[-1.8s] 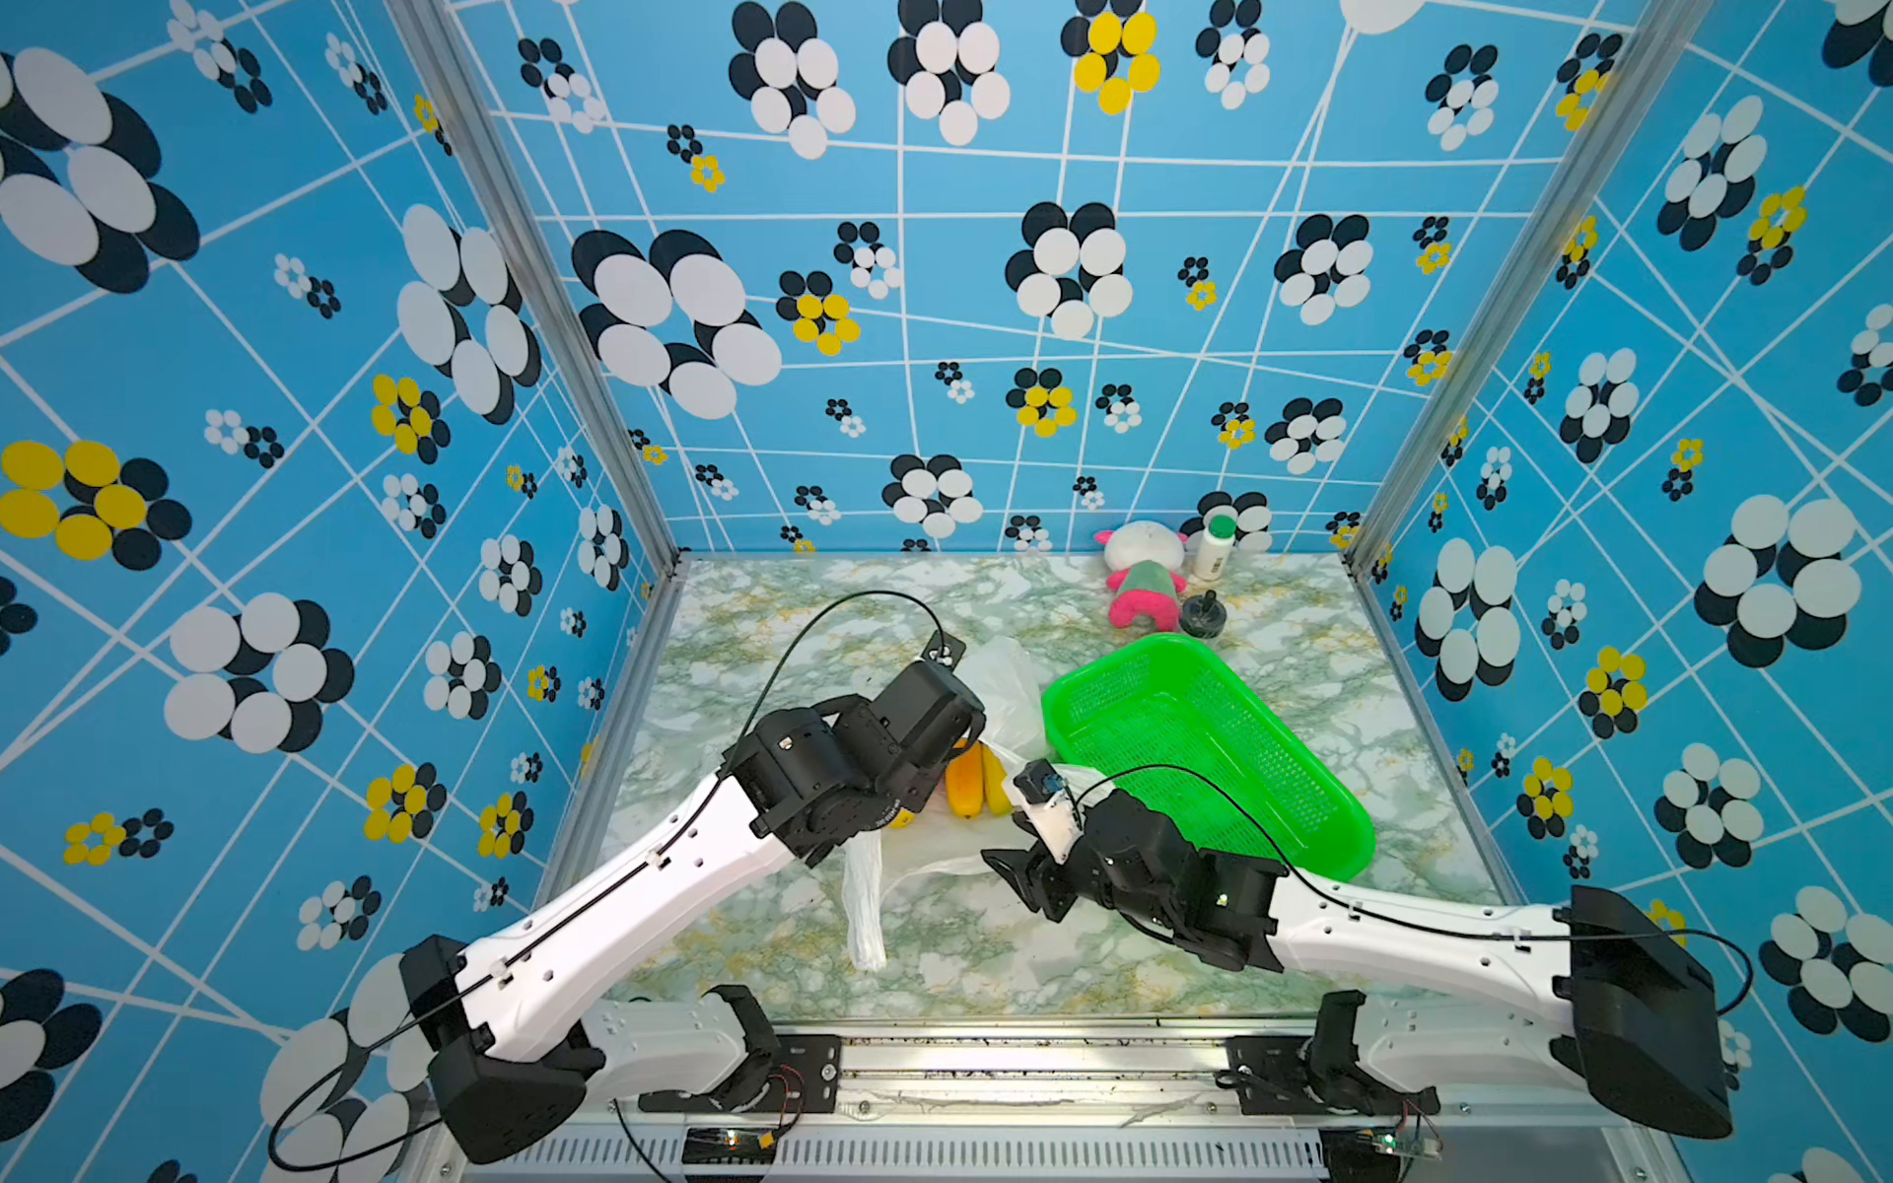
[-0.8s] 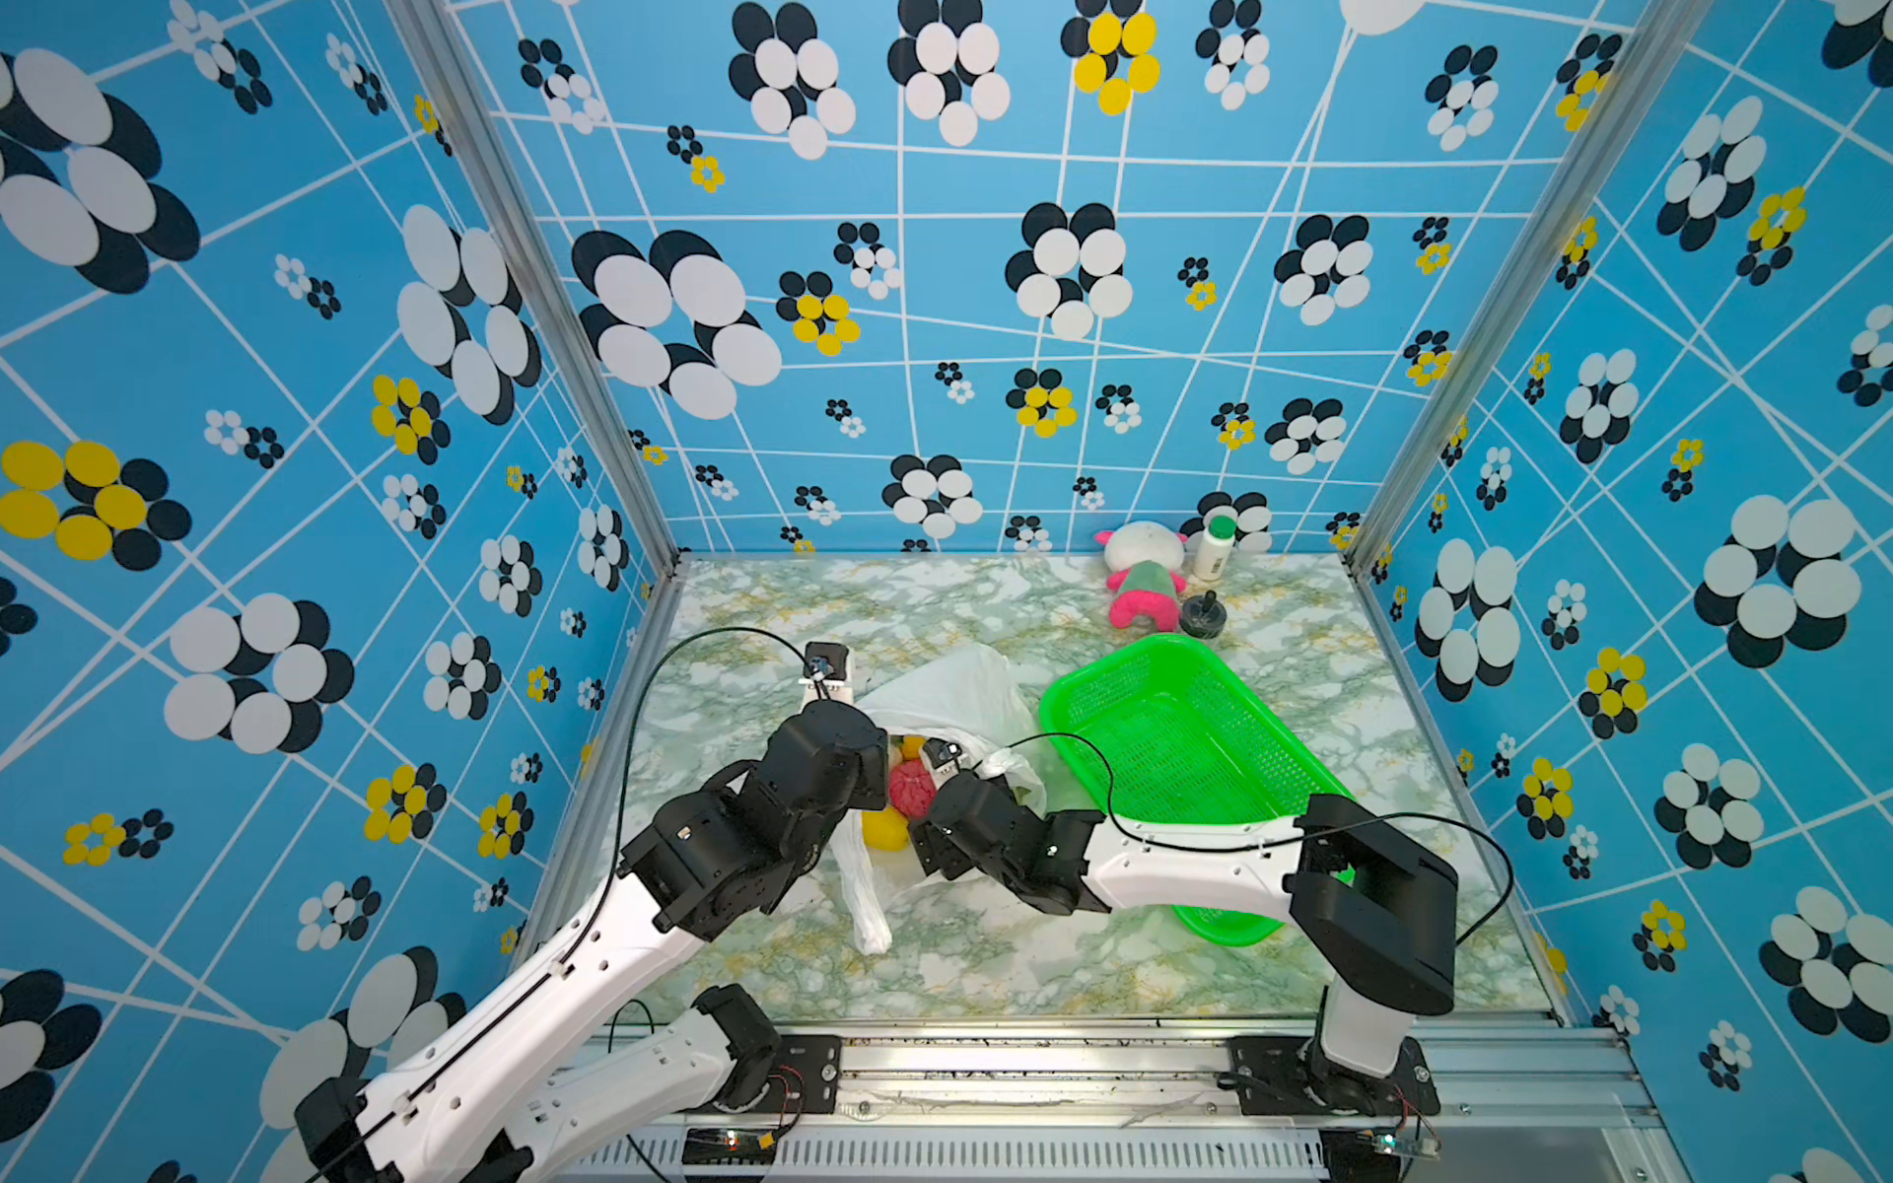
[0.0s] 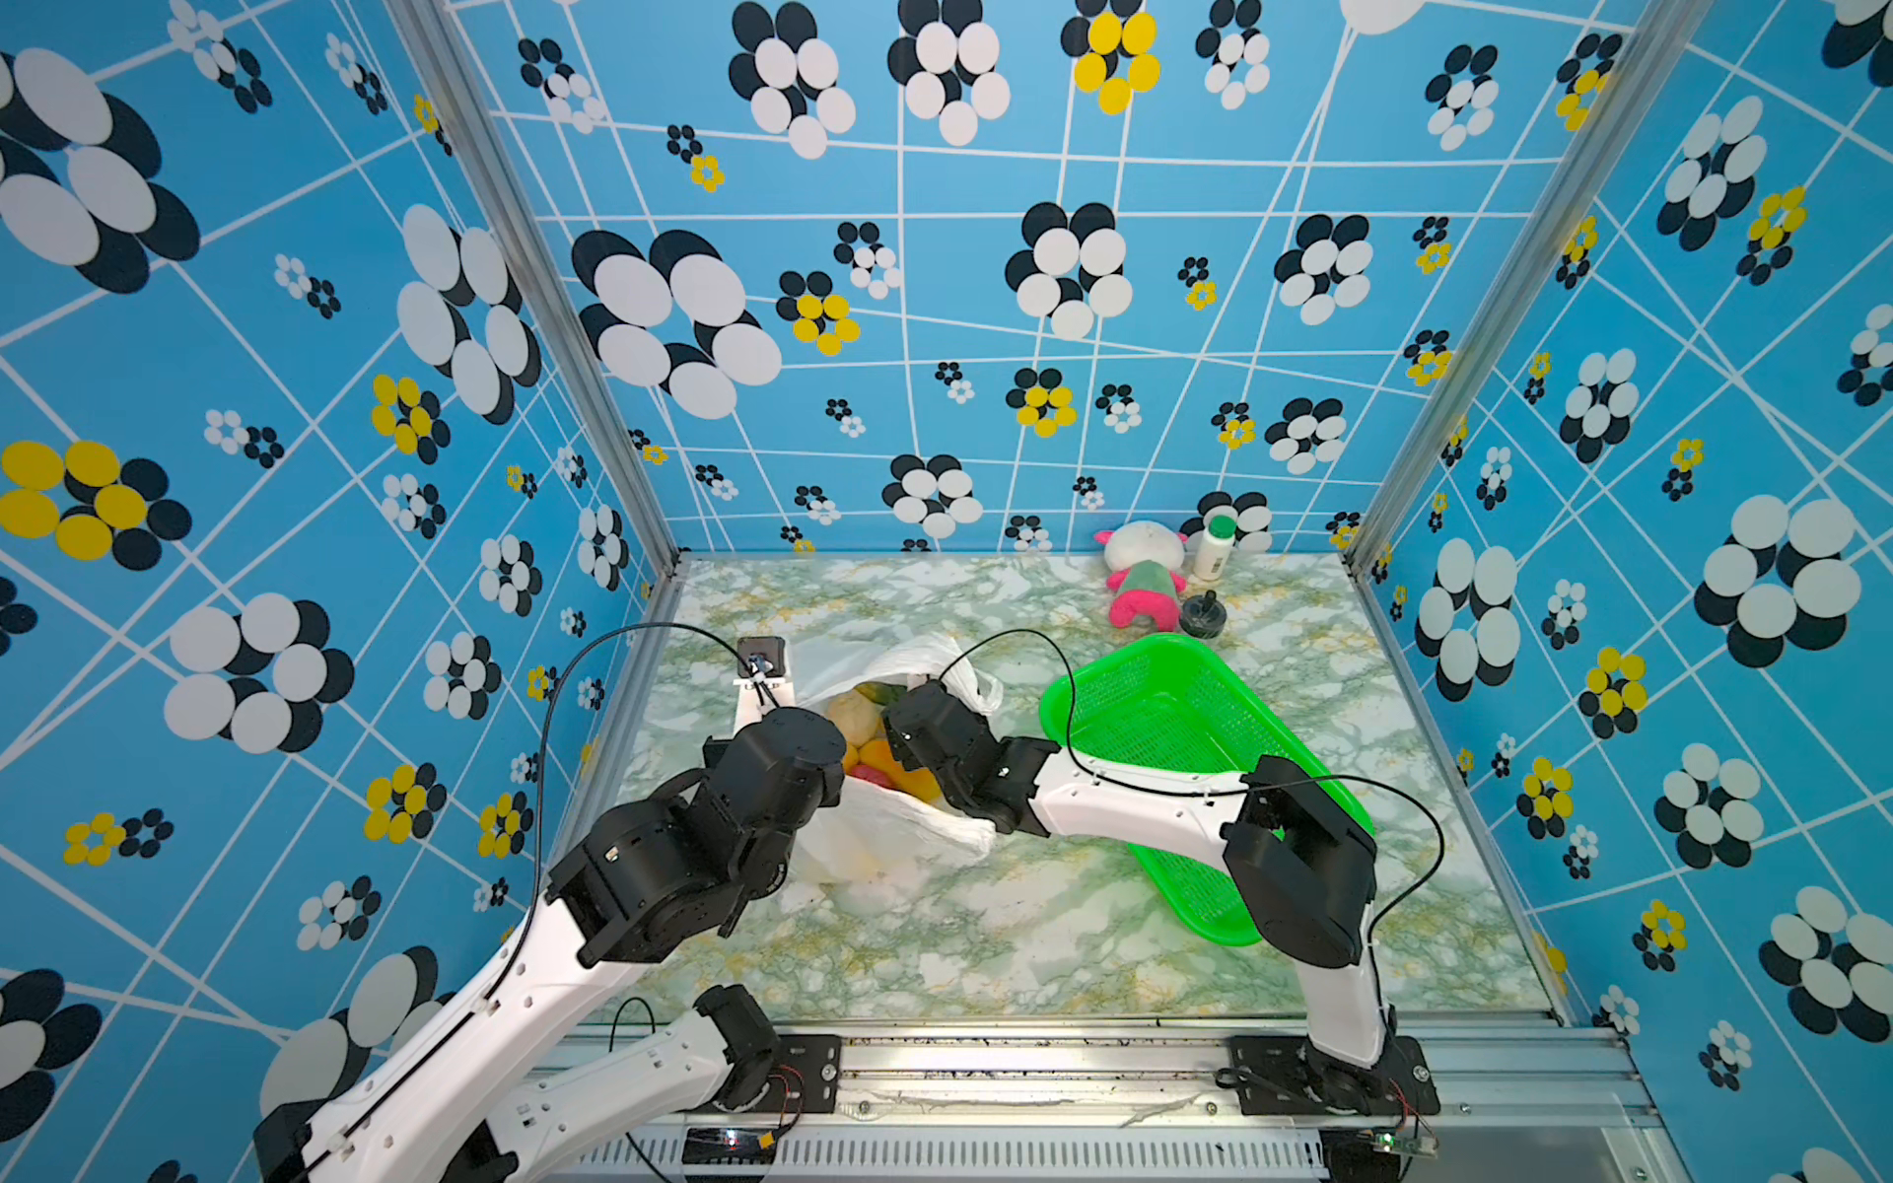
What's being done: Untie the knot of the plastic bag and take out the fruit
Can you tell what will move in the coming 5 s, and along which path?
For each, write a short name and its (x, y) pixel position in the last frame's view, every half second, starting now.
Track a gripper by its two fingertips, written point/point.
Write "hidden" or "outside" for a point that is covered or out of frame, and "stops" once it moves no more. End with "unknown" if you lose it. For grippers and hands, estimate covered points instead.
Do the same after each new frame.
white plastic bag: (887, 760) (881, 837) (902, 799) (896, 801) (884, 796) (897, 793) stops
orange-yellow mango: (896, 775) hidden (905, 796) (902, 813) (902, 819) (912, 797) (902, 801) (902, 790) hidden hidden hidden
yellow mango: hidden (890, 787) (935, 790) stops
yellow mango: hidden hidden (887, 840) (843, 843) hidden hidden hidden hidden hidden hidden hidden
beige round fruit: (849, 719) hidden hidden (920, 736) (926, 733) (918, 738) (911, 745) (911, 745) hidden hidden (914, 735)
robot's left gripper: (795, 714)/(797, 714) (815, 691)/(816, 691) (902, 660)/(903, 661) (869, 731)/(870, 731) (880, 731)/(880, 731) (869, 713)/(870, 713) stops
robot's right gripper: (894, 704)/(945, 687) (886, 871)/(926, 832) (862, 876)/(917, 827) (922, 824)/(984, 791) (889, 872)/(924, 837) (878, 875)/(905, 850) (878, 890)/(919, 855) (835, 840)/(890, 796) (827, 822)/(869, 788) (850, 820)/(872, 802) (853, 811)/(878, 790)

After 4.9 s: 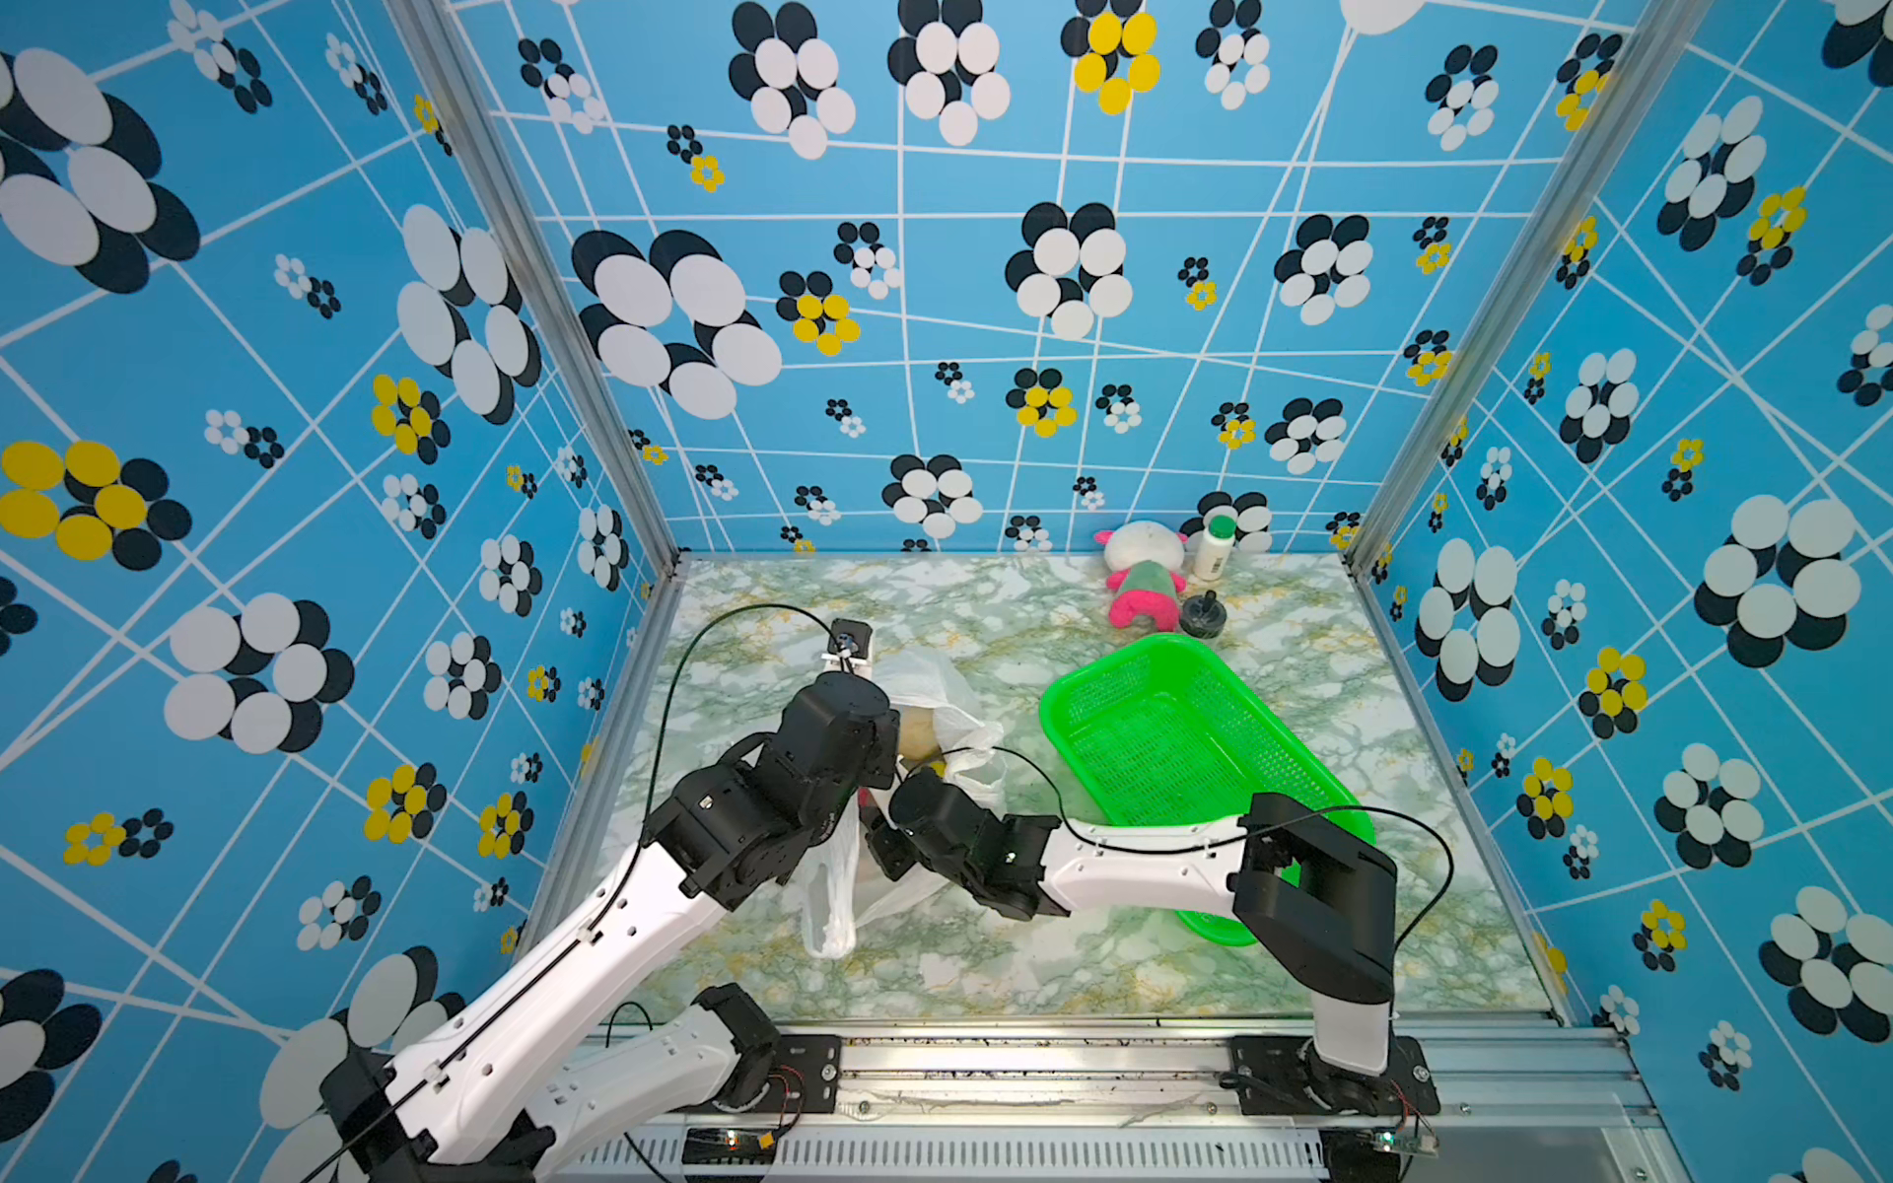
orange-yellow mango: hidden hidden hidden (899, 793) (898, 796) (893, 807) (996, 805) (1143, 742) (1209, 730) (1186, 719) (1149, 711)
robot's right gripper: (856, 810)/(874, 794) (877, 829)/(910, 806) (857, 818)/(898, 795) (897, 851)/(934, 830) (896, 849)/(919, 835) (891, 845)/(911, 828) (984, 850)/(1002, 829) (1127, 769)/(1152, 760) (1198, 751)/(1222, 756) (1167, 746)/(1190, 752) (1129, 724)/(1158, 731)

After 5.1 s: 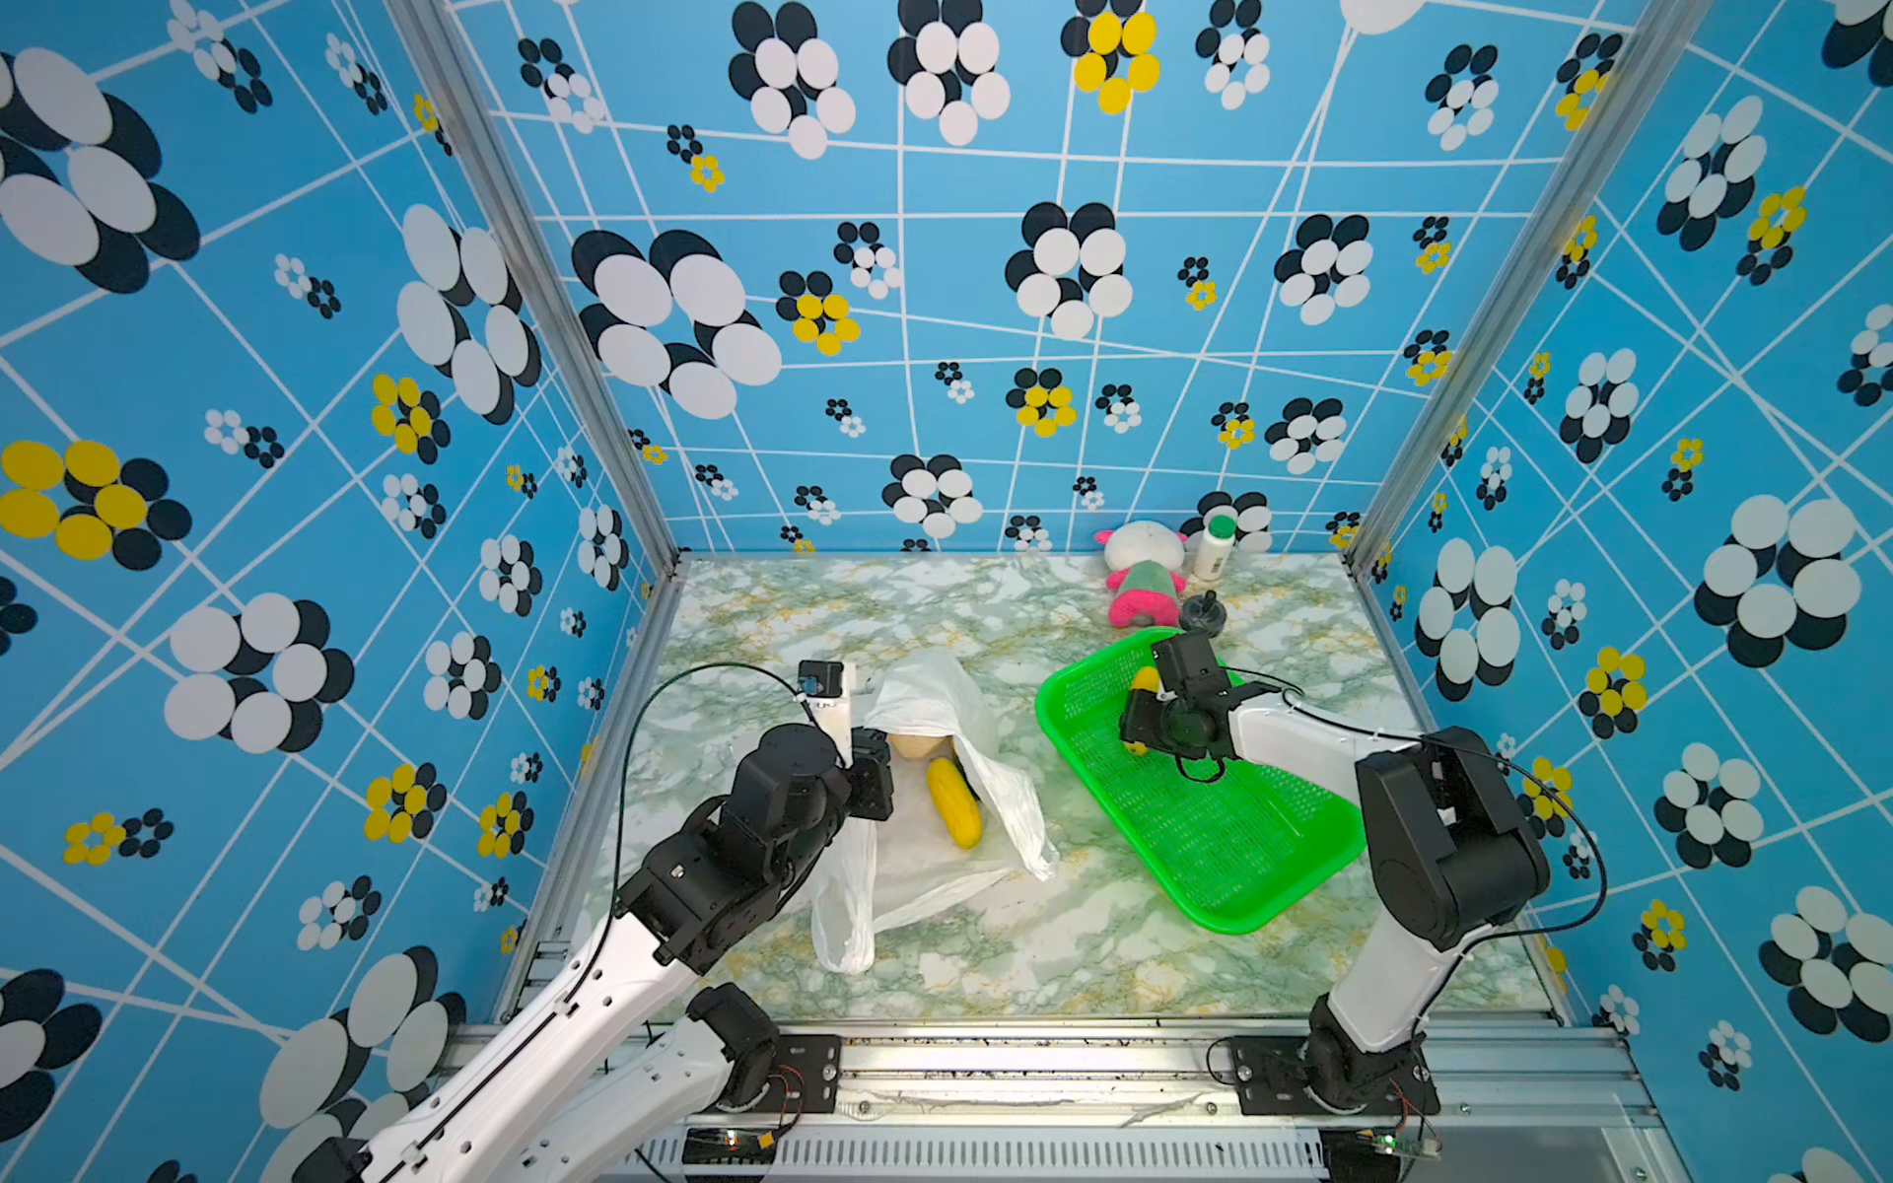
robot's right gripper: (1121, 723)/(1159, 733) (1103, 709)/(1137, 718) (1094, 752)/(1132, 733) (933, 905)/(962, 855) (934, 840)/(973, 814) (897, 873)/(932, 844) (929, 823)/(964, 809) (925, 824)/(966, 807) (931, 826)/(987, 802) (910, 819)/(955, 797) (914, 816)/(933, 806)

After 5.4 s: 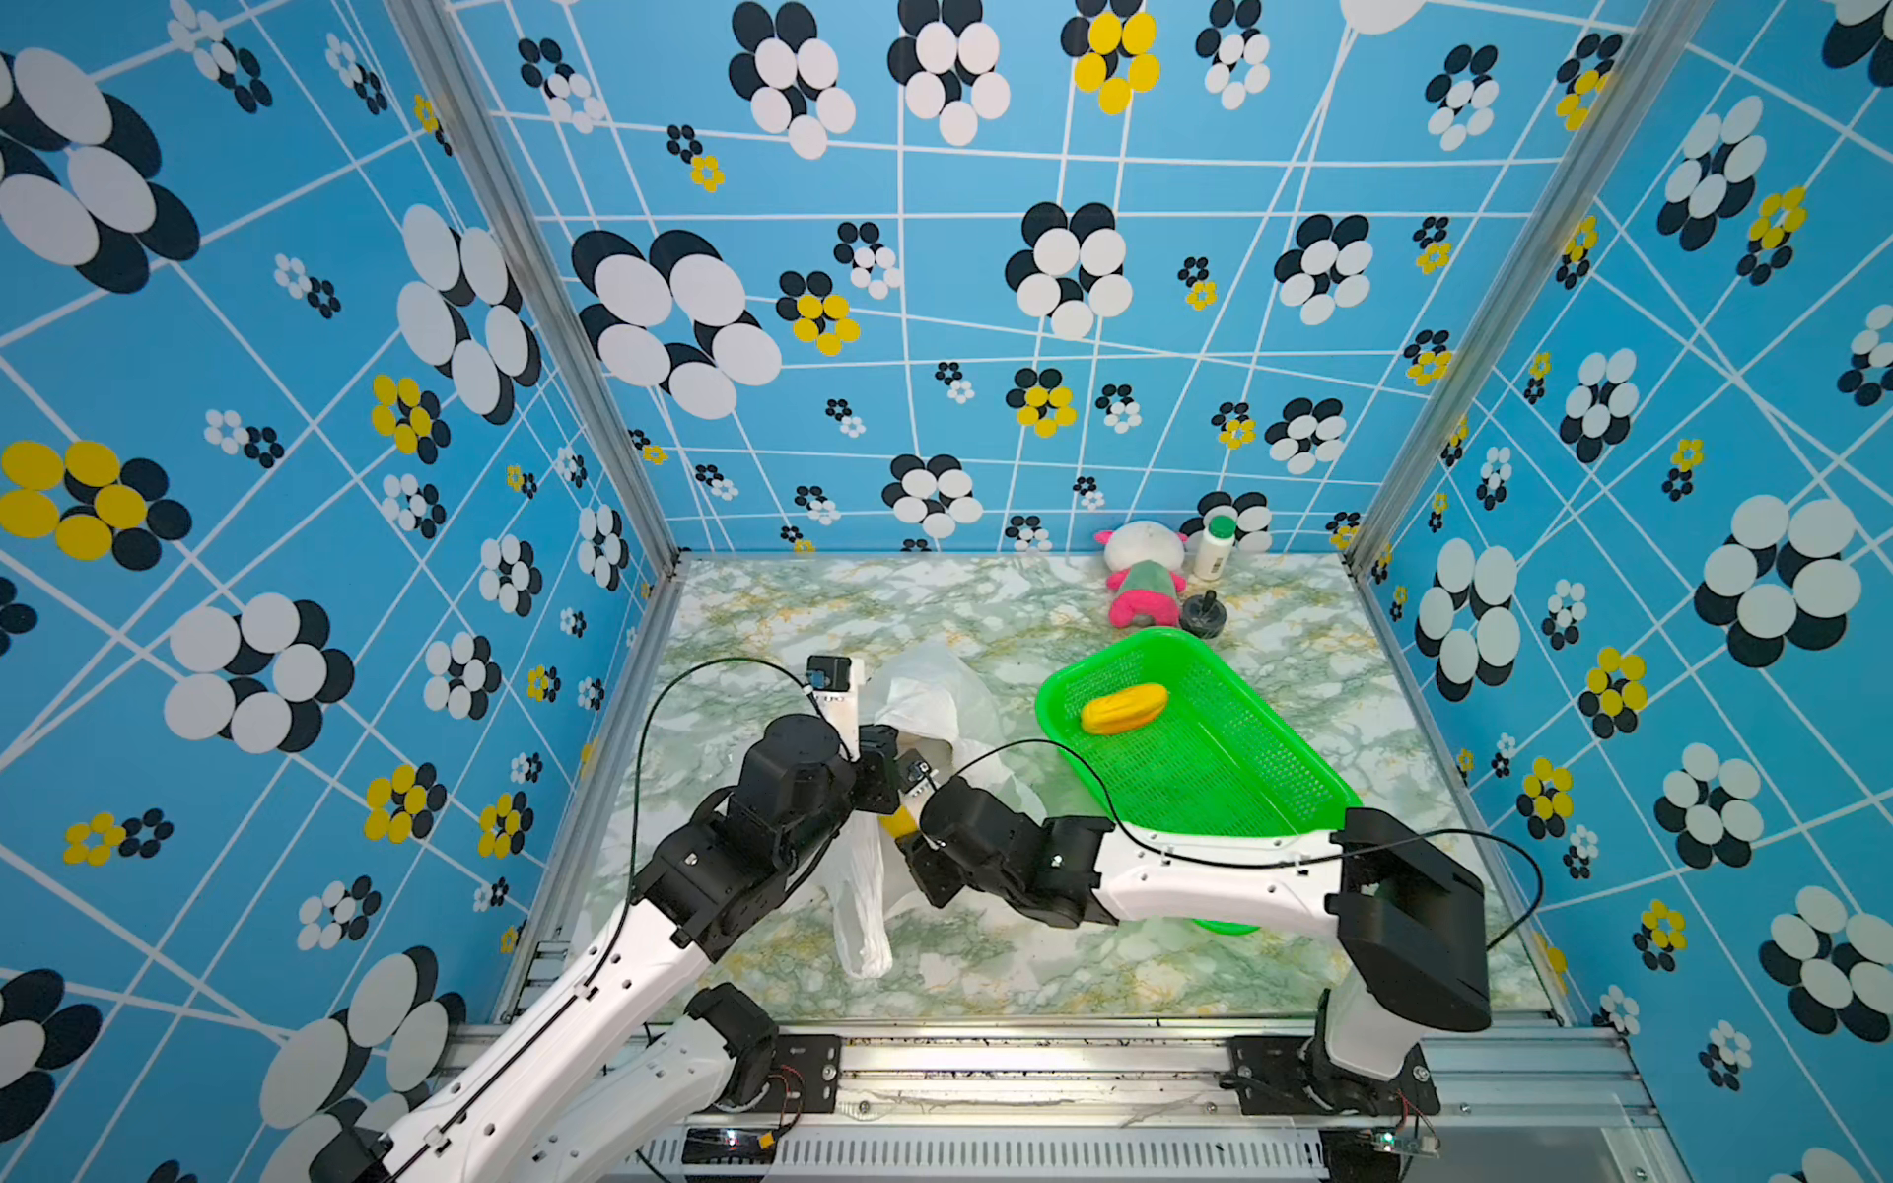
yellow mango: (899, 819) (973, 793) (1195, 707) (1230, 731) hidden hidden (1171, 722) stops
robot's right gripper: (900, 843)/(916, 827) (972, 834)/(988, 817) (1169, 735)/(1190, 734) (1203, 758)/(1222, 765) (1168, 737)/(1185, 744) (1143, 721)/(1179, 739) (1126, 703)/(1178, 712) (970, 851)/(1005, 801) (905, 858)/(928, 832) (873, 832)/(904, 812) (855, 848)/(892, 821)

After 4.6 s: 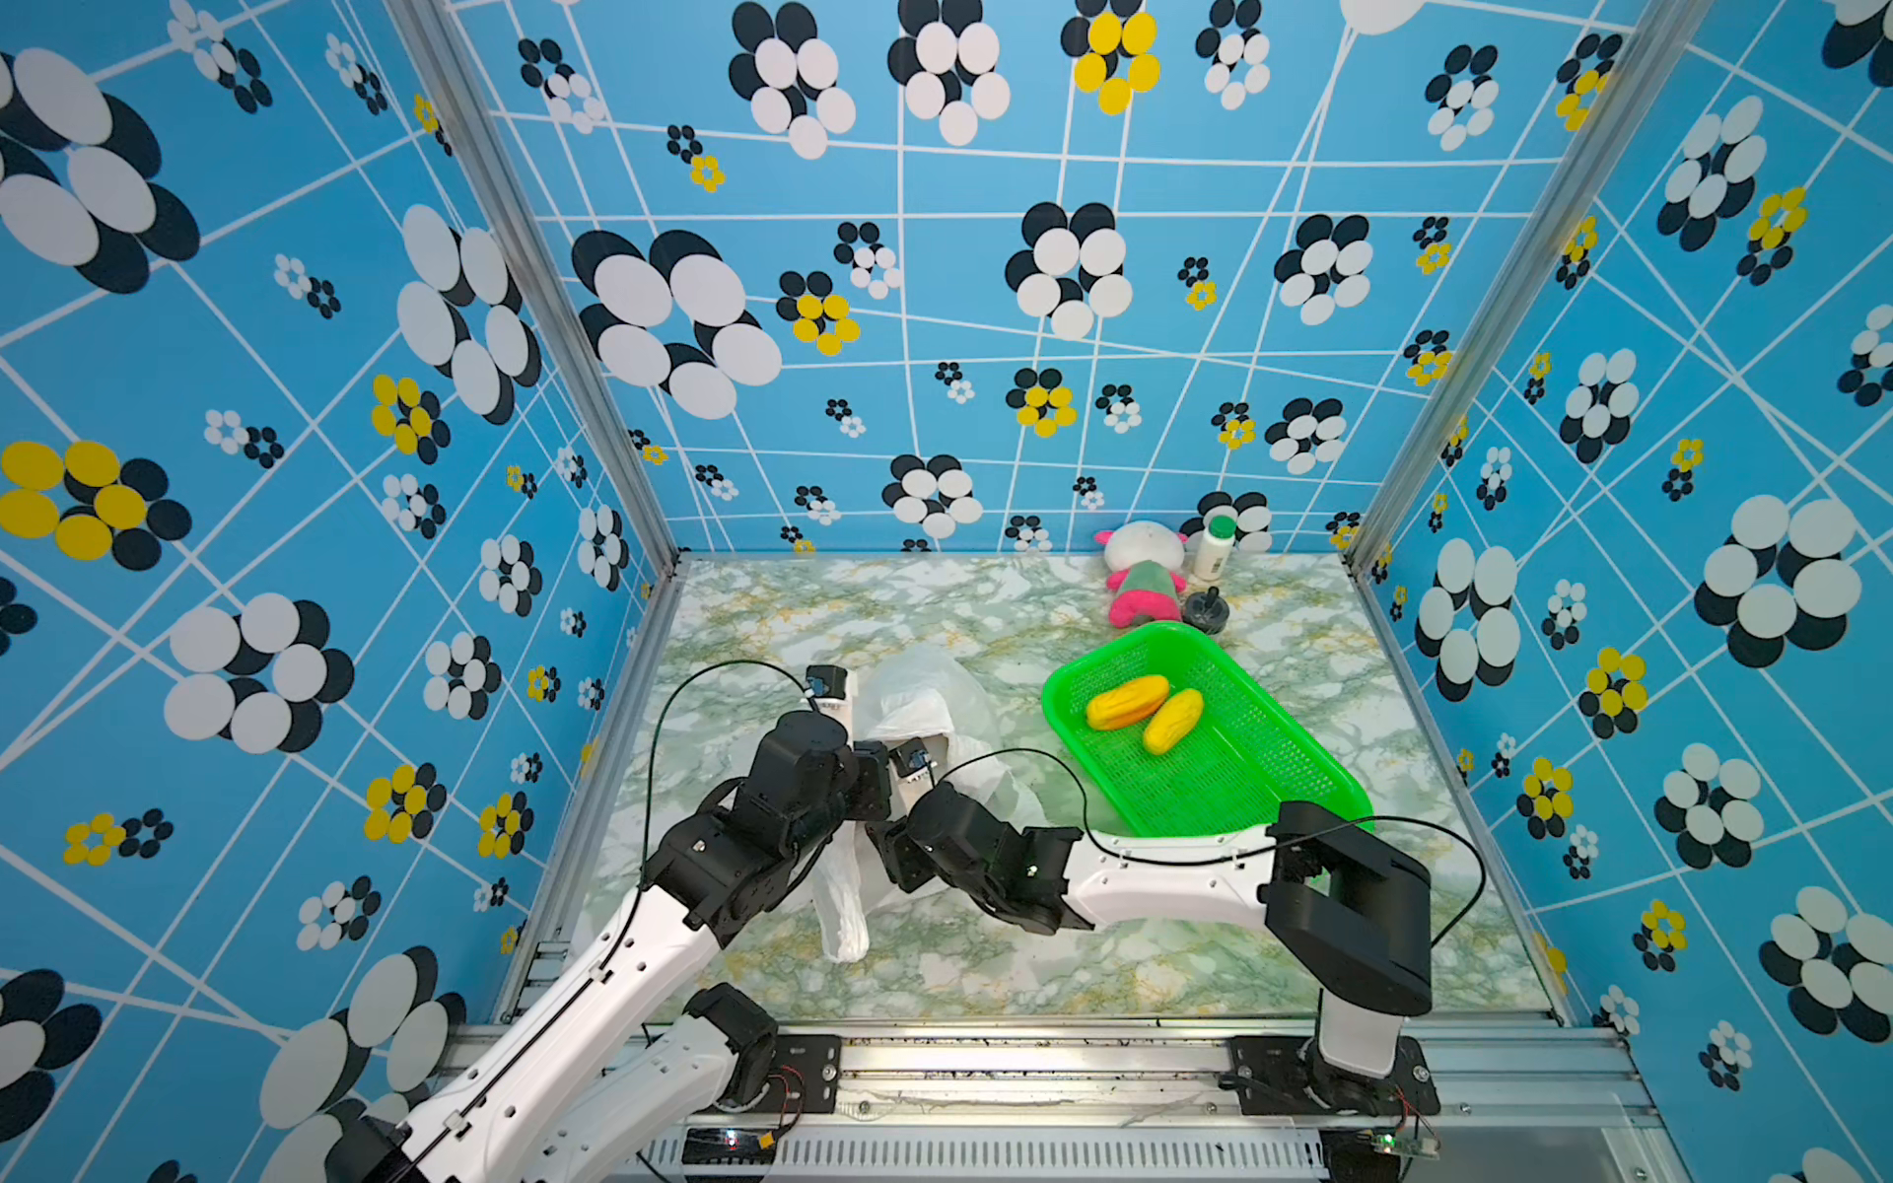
red round fruit: hidden hidden hidden hidden hidden (894, 814) (961, 814) (1094, 771) (1214, 746) (1189, 750) (1152, 747)
robot's left gripper: (882, 748)/(883, 748) (865, 700)/(866, 700) stops
robot's right gripper: (866, 830)/(902, 808) (856, 866)/(894, 835) (844, 827)/(895, 796) (817, 810)/(872, 778) (839, 813)/(874, 792) (854, 829)/(888, 800) (933, 853)/(963, 817) (1052, 785)/(1092, 758) (1190, 744)/(1235, 748) (1156, 762)/(1196, 772) (1124, 756)/(1164, 766)

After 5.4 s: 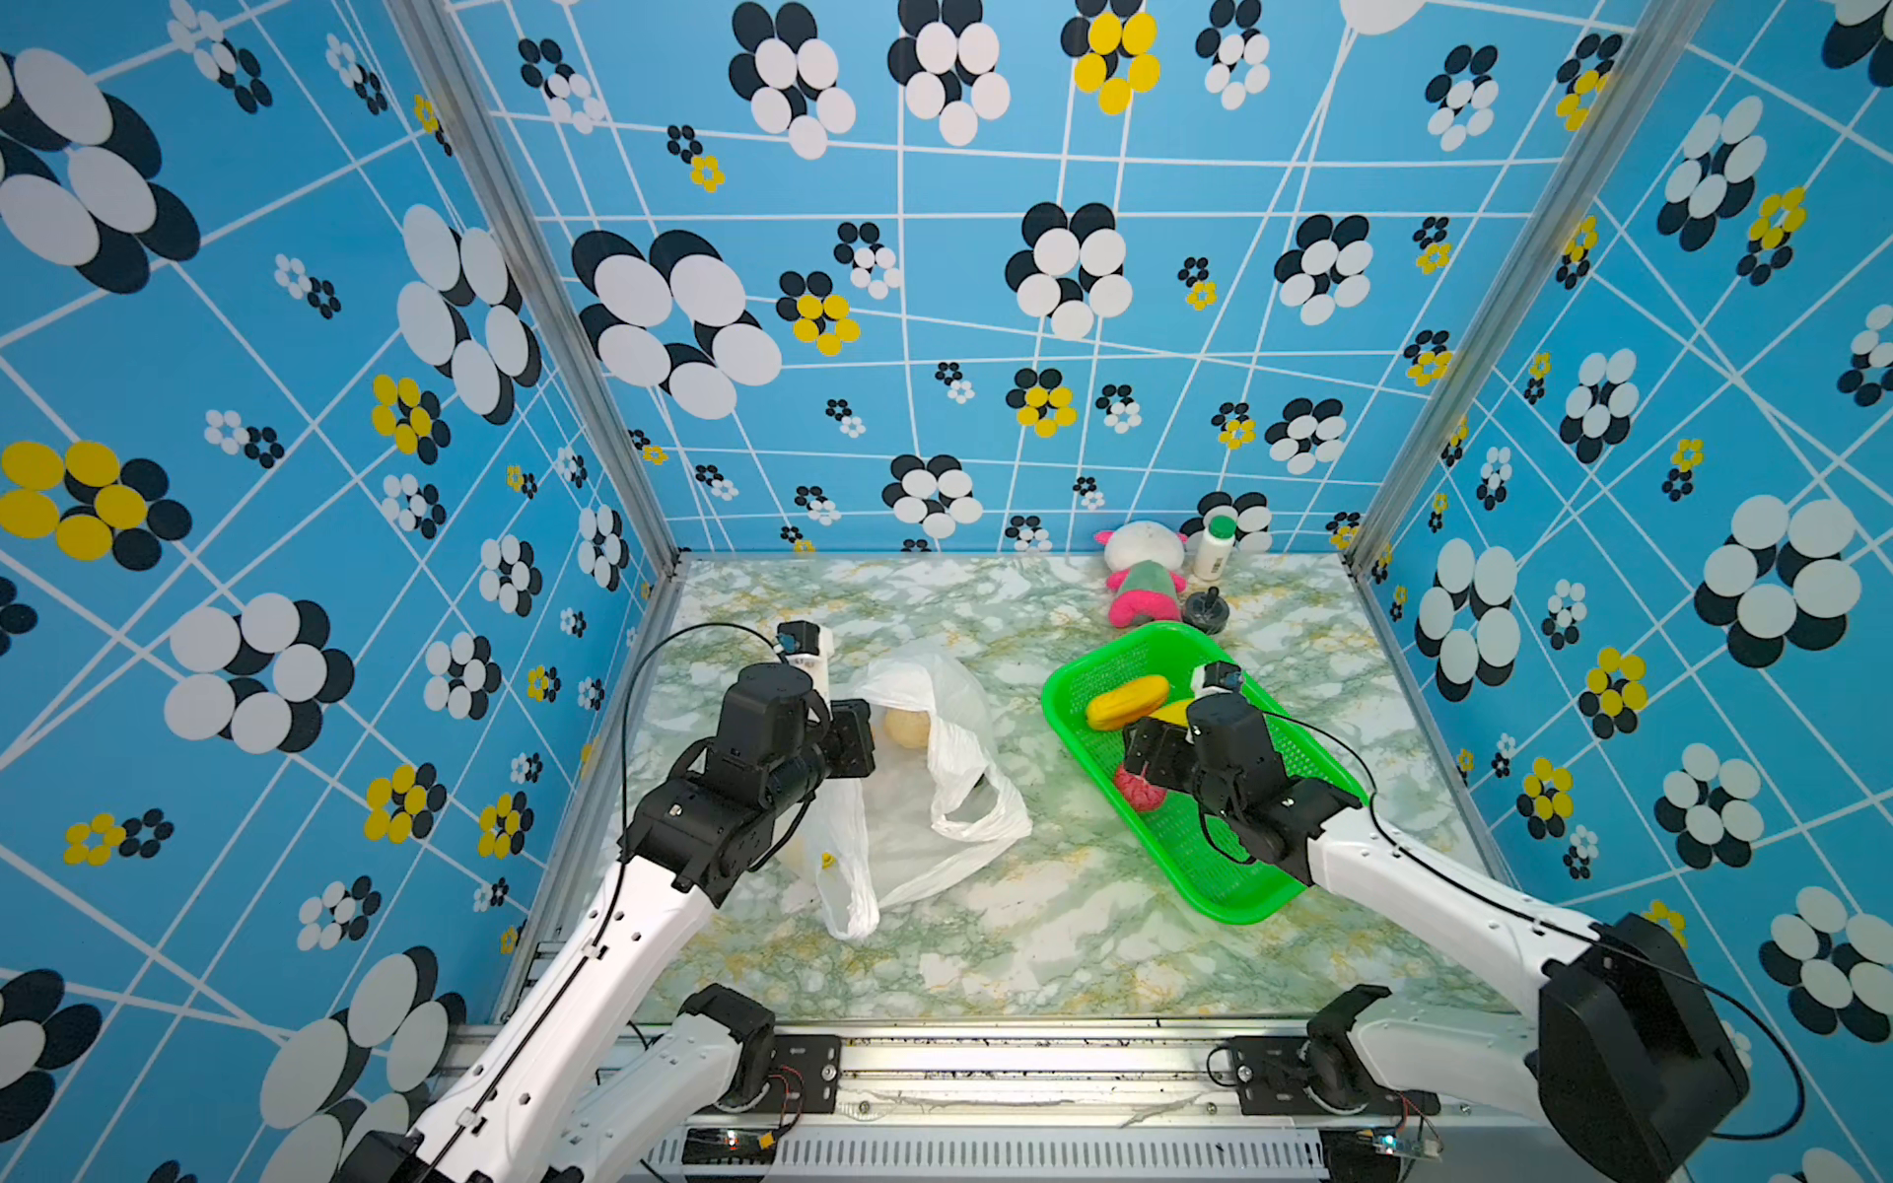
white plastic bag: (920, 787) (920, 787) (909, 787) (914, 789) (904, 792) (896, 795) (887, 793) stops
yellow mango: (822, 834) (822, 834) (822, 834) hidden hidden hidden hidden hidden hidden (866, 869) (1031, 774)
robot's right gripper: (1126, 730)/(1185, 745) (1047, 791)/(1082, 761) (873, 878)/(889, 853) (858, 835)/(885, 811) (803, 868)/(844, 829) (780, 856)/(821, 823) (758, 837)/(804, 800) (765, 825)/(790, 807) (839, 840)/(855, 827) (871, 915)/(882, 895) (1024, 818)/(1039, 803)

